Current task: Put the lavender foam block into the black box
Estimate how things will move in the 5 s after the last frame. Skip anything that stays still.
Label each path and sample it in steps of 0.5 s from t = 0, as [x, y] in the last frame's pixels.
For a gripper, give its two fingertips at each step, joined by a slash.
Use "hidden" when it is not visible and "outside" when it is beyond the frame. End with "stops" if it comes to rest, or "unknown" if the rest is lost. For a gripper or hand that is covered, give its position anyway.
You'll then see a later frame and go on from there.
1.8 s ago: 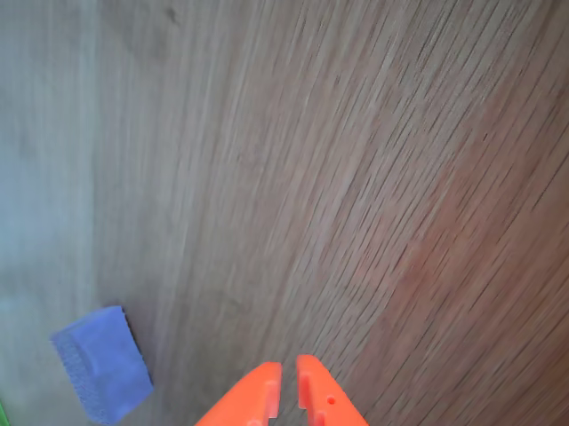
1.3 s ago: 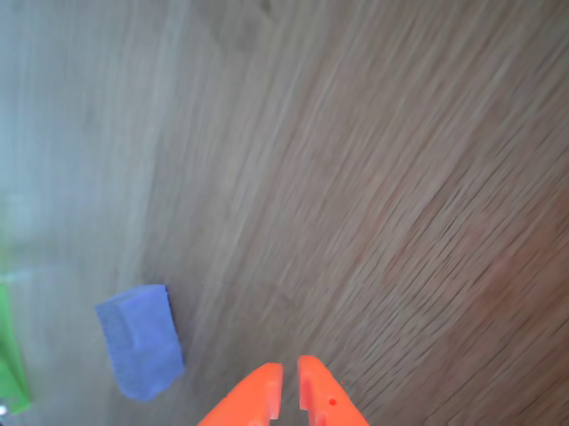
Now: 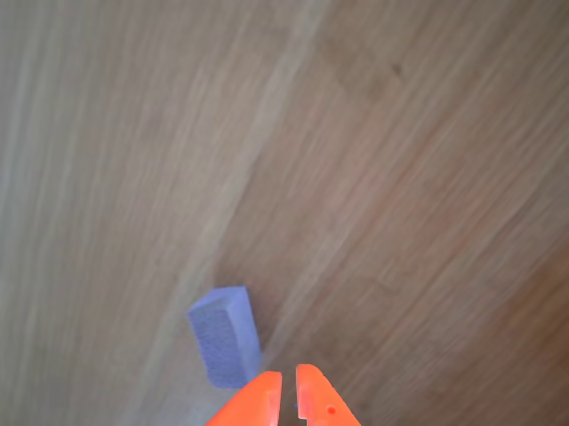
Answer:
lavender foam block: [226, 337] [156, 292] [127, 265] [158, 264] [190, 252] [229, 199] [251, 172] [252, 183] [267, 200] [283, 217] [262, 232]
orange gripper: [276, 373]/[302, 366] [221, 362]/[304, 359] [190, 356]/[305, 356] [195, 357]/[304, 358] [199, 359]/[303, 360] [200, 361]/[303, 362] [205, 360]/[304, 362] [214, 357]/[305, 358] [215, 361]/[303, 362] [215, 365]/[302, 366] [175, 367]/[302, 364]

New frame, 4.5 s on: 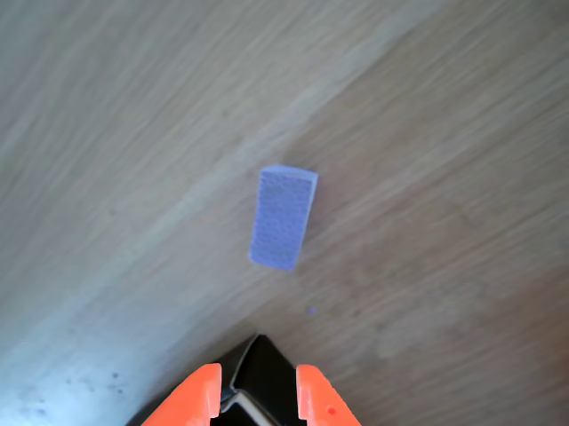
lavender foam block: [283, 217] [262, 232] [241, 247] [220, 262] [212, 269] [204, 276] [206, 297] [215, 327] [224, 358] [238, 362] [253, 360]
orange gripper: [215, 365]/[302, 366] [175, 367]/[302, 364] [135, 369]/[302, 363] [94, 371]/[302, 361] [100, 369]/[303, 361] [105, 368]/[303, 360] [118, 367]/[303, 361] [137, 366]/[303, 361] [155, 365]/[303, 361] [174, 364]/[304, 360] [194, 364]/[305, 360]

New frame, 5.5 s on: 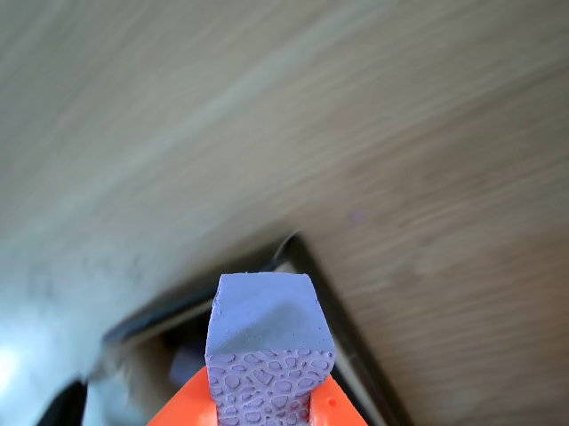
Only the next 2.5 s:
lavender foam block: [269, 359] [263, 357] [299, 316] [337, 274] hidden hidden
orange gripper: [213, 364]/[307, 359] [202, 364]/[307, 359] [188, 362]/[305, 359] [193, 359]/[303, 359] [228, 362]/[304, 359] [263, 364]/[305, 358]

